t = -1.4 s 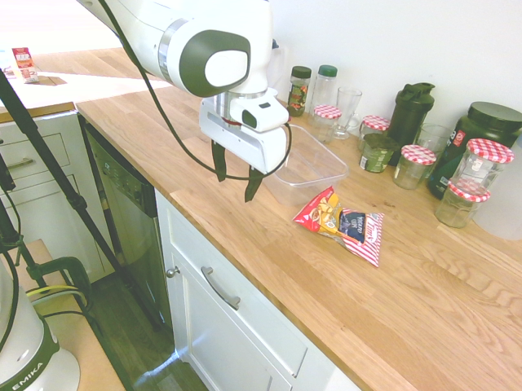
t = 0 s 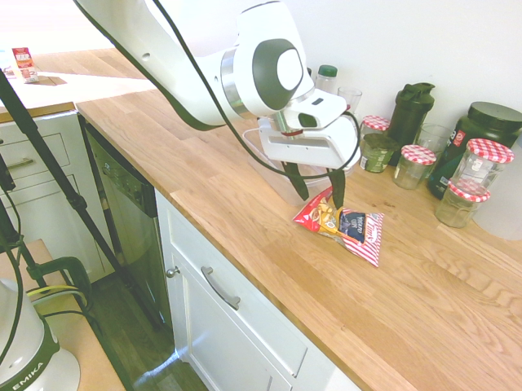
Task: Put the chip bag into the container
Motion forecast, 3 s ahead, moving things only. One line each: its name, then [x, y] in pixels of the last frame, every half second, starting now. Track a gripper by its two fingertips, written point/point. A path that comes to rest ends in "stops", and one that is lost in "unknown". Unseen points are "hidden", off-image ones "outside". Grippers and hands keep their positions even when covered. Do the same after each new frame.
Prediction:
red striped chip bag: [343, 226] [348, 228] [353, 230] [347, 215] [322, 170] [301, 137] [298, 153]
gripper: [338, 202]/[306, 194] [343, 212]/[314, 204] [336, 212]/[321, 208] [339, 199]/[335, 198] [340, 125]/[340, 125] [285, 99]/[285, 99] [294, 119]/[294, 119]

